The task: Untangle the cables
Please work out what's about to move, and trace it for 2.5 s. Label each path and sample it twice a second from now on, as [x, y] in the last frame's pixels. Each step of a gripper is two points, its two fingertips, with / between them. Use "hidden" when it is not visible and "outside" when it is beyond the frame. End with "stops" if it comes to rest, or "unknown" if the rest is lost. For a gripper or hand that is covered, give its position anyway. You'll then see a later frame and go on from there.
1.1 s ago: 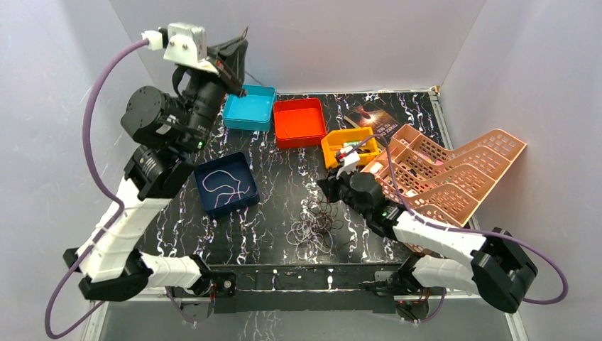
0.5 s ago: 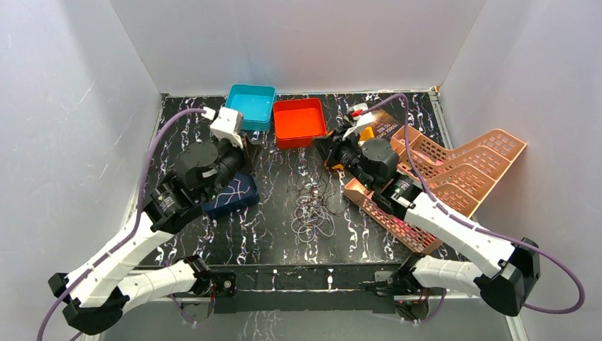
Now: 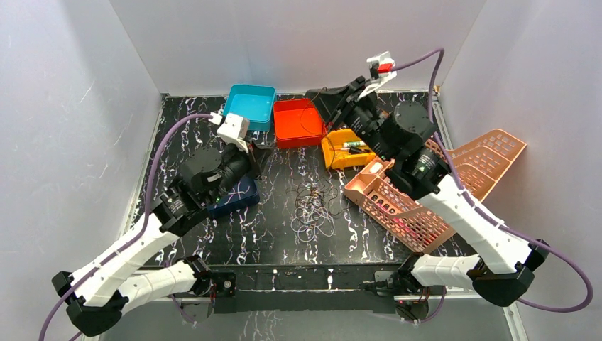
thin dark brown cable: [309, 138] [307, 135] [306, 130] [304, 122] [302, 117] [301, 113]
robot's left gripper: [272, 147]/[272, 147] [276, 149]/[276, 149] [284, 145]/[284, 145] [282, 118]/[282, 118] [290, 104]/[290, 104] [282, 102]/[290, 103]
robot's right gripper: [309, 91]/[309, 91] [307, 82]/[307, 81] [323, 92]/[323, 92] [320, 91]/[320, 91] [313, 78]/[313, 78] [311, 87]/[311, 87]

